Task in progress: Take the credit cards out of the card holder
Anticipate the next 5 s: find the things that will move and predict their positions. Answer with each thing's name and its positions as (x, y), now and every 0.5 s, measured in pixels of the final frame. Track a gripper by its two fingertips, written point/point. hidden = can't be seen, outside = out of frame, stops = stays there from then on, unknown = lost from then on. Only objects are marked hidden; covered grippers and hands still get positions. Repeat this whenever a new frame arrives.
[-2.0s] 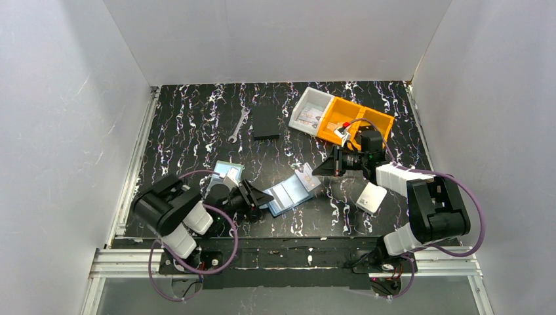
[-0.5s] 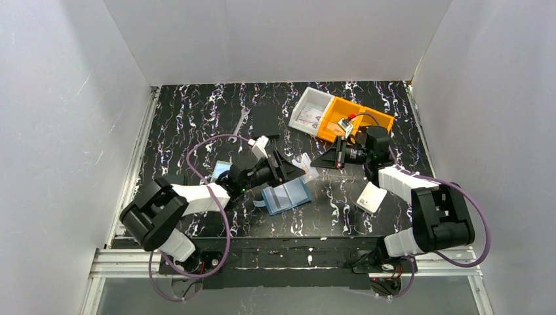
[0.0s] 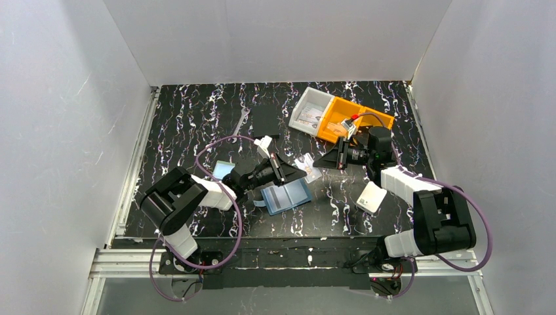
silver credit card: (308, 168) (297, 181) (292, 195) (293, 194) (297, 184) (297, 169) (296, 163) (295, 166) (292, 176) (287, 196) (289, 199)
robot's left gripper: (306, 172)/(306, 172) (293, 185)/(293, 185) (286, 203)/(286, 204) (290, 200)/(290, 200) (262, 184)/(276, 191) (273, 177)/(282, 175) (292, 166)/(295, 164) (296, 167)/(297, 167) (285, 188)/(285, 189) (285, 199)/(285, 199) (287, 200)/(287, 200)
robot's right gripper: (313, 163)/(313, 163) (314, 172)/(316, 157) (305, 196)/(299, 180) (298, 190)/(298, 190) (305, 175)/(305, 175) (305, 158)/(305, 158) (305, 157)/(305, 157) (306, 160)/(307, 160) (314, 179)/(318, 162) (320, 189)/(317, 168) (320, 196)/(314, 173)

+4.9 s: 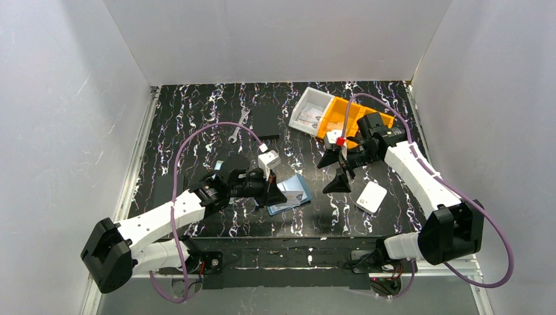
silver credit card: (289, 199) (291, 198) (293, 196) (293, 195) (294, 194) (297, 181) (305, 122) (307, 106) (307, 108) (306, 110) (305, 114)
robot's left gripper: (287, 199)/(287, 199) (287, 199)/(288, 200) (290, 194)/(291, 195) (291, 195)/(291, 195) (291, 194)/(291, 195) (265, 174)/(284, 185) (245, 191)/(265, 195) (240, 194)/(261, 196) stops
robot's right gripper: (322, 191)/(317, 168) (318, 200)/(310, 177) (309, 196)/(301, 177) (299, 191)/(299, 190) (297, 193)/(296, 191) (302, 176)/(302, 176) (314, 119)/(314, 119) (312, 106)/(312, 106) (313, 107)/(313, 107) (312, 114)/(312, 114) (310, 117)/(310, 117)

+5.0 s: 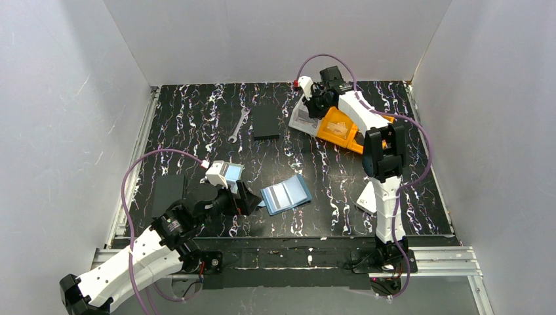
robot's left gripper: (239, 196)/(261, 198) (239, 196)/(260, 198) (239, 196)/(261, 198) (250, 200)/(270, 200) (267, 206)/(281, 204) (278, 205)/(283, 203) (274, 203)/(281, 200) (275, 205)/(283, 202) (279, 202)/(287, 200) (270, 196)/(282, 192) (245, 204)/(260, 198)
robot's right gripper: (310, 116)/(310, 116) (309, 118)/(309, 118) (317, 108)/(320, 104) (312, 126)/(316, 119) (299, 184)/(300, 182) (296, 190)/(296, 190) (296, 193)/(296, 193) (296, 194)/(296, 194) (295, 196)/(296, 195) (287, 195)/(291, 186) (280, 205)/(284, 189)

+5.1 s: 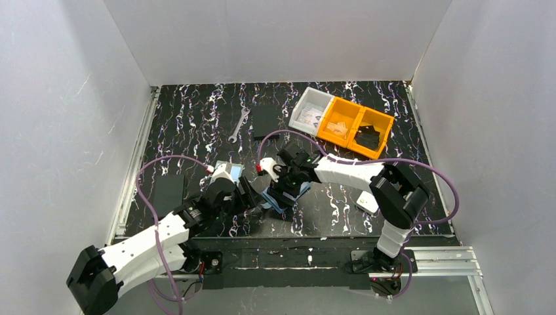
blue card holder: (286, 194) (286, 194) (288, 193) (290, 193) (288, 195) (290, 196) (297, 196) (300, 196) (299, 197) (297, 190) (298, 187)
robot's left gripper: (246, 203)/(262, 197) (245, 205)/(260, 199) (255, 202)/(269, 196) (261, 202)/(275, 195) (270, 196)/(281, 190) (276, 191)/(285, 185) (283, 191)/(283, 190) (293, 189)/(294, 188) (294, 191)/(295, 190) (294, 191)/(297, 188) (283, 190)/(292, 178)
robot's right gripper: (280, 206)/(285, 191) (282, 201)/(286, 188) (284, 193)/(284, 193) (290, 193)/(290, 193) (287, 191)/(287, 191) (287, 191)/(287, 191) (291, 195)/(294, 191) (295, 198)/(300, 179) (298, 205)/(303, 188) (301, 193)/(301, 193) (305, 186)/(305, 186)

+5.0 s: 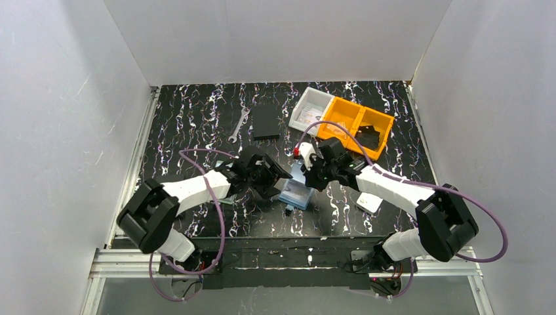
blue card holder: (298, 187) (298, 188) (297, 191) (297, 191) (297, 185) (296, 177) (295, 176) (295, 171) (295, 170) (298, 175) (302, 179)
white patterned credit card: (296, 189) (302, 182) (301, 184) (301, 184) (298, 179) (297, 171) (296, 169) (295, 165) (295, 165) (292, 173) (287, 179)
robot's left gripper: (280, 191)/(291, 177) (281, 187)/(291, 179) (293, 187)/(300, 182) (295, 189)/(300, 186) (293, 192)/(297, 188) (294, 186)/(298, 182) (288, 181)/(291, 175) (292, 172)/(294, 167) (294, 166)/(294, 166) (290, 176)/(290, 175) (282, 183)/(283, 183)
robot's right gripper: (306, 184)/(306, 184) (314, 177)/(314, 177) (311, 181)/(311, 181) (309, 184)/(309, 183) (308, 182)/(308, 182) (307, 173)/(307, 173) (304, 172)/(304, 172) (302, 166)/(302, 166) (304, 166)/(304, 166) (308, 173)/(308, 173) (313, 179)/(313, 179)

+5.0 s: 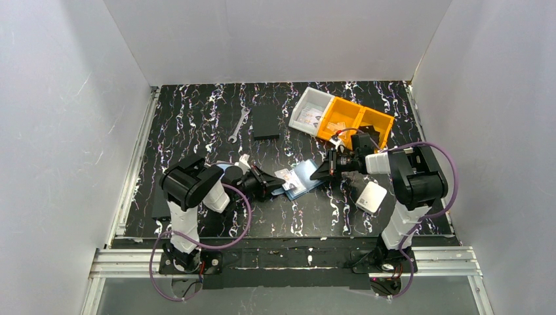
white patterned credit card: (288, 179) (285, 176) (285, 177) (291, 177) (294, 173) (295, 165) (302, 134) (306, 122) stops
robot's left gripper: (285, 181)/(285, 180) (283, 178)/(283, 178) (282, 181)/(282, 181) (291, 182)/(291, 182) (291, 176)/(291, 176) (286, 173)/(288, 174) (256, 177)/(267, 180) (253, 189)/(265, 191) stops
robot's right gripper: (311, 177)/(311, 177) (319, 175)/(321, 175) (316, 167)/(323, 161) (302, 182)/(302, 173) (296, 171)/(296, 168) (293, 170)/(293, 170) (307, 135)/(307, 135) (312, 113)/(312, 113) (310, 113)/(310, 113) (308, 115)/(308, 115) (307, 119)/(307, 119)

